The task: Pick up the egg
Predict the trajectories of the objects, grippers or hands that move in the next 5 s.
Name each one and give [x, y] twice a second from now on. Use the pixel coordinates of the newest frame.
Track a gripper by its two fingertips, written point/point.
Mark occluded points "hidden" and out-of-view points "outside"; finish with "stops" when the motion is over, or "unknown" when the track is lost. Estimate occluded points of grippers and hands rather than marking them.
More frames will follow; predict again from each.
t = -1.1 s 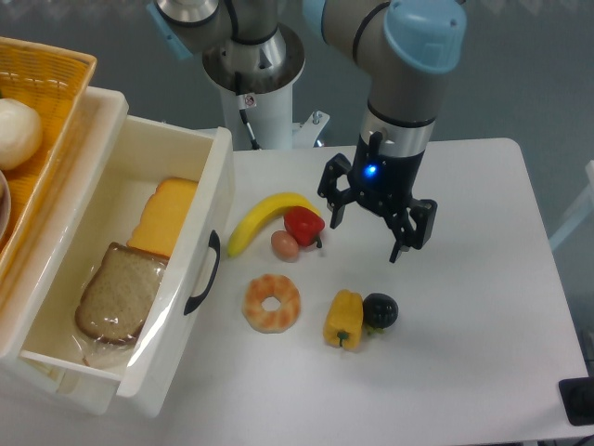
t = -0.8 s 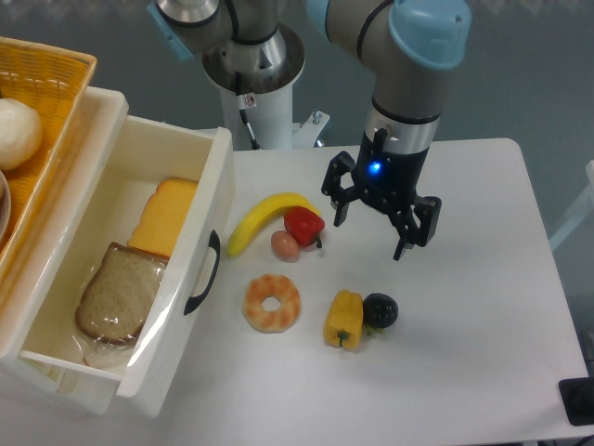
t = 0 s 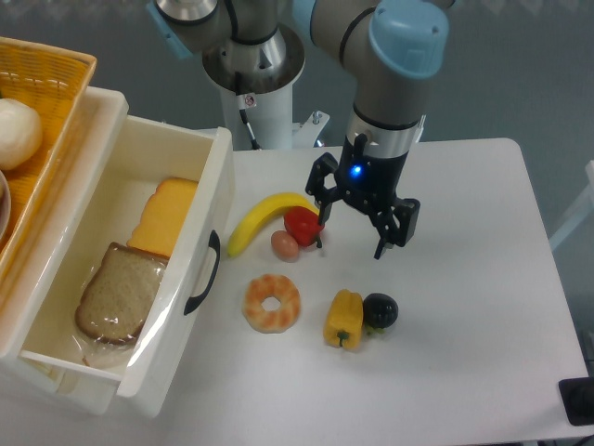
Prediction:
gripper: [377, 254]/[325, 223] [352, 256]/[305, 224] [330, 258]/[293, 221] [323, 268]/[302, 223] [316, 283]/[290, 239] [298, 311]/[268, 266] [280, 305]/[269, 255] [264, 291]/[270, 244] [258, 284]/[271, 239] [258, 277]/[274, 234] [266, 273]/[283, 232]

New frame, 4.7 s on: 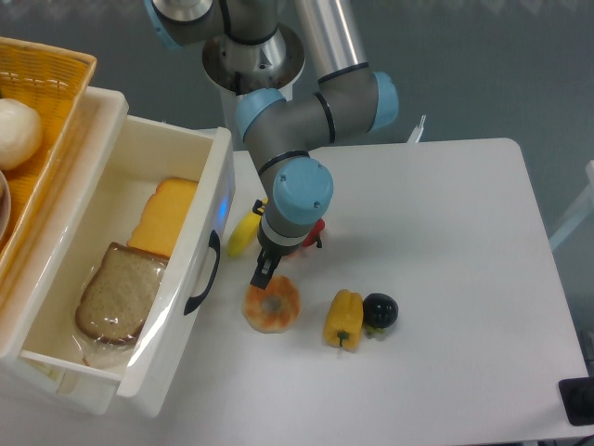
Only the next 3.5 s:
brown egg: [285, 245] [285, 245] [285, 245] [285, 245] [285, 245] [284, 246] [288, 248] [305, 256]
gripper: [261, 277]/[278, 234] [270, 270]/[288, 230] [272, 269]/[290, 229] [272, 266]/[290, 226] [272, 263]/[288, 227] [276, 259]/[287, 232] [280, 254]/[286, 240] [296, 261]/[301, 246]

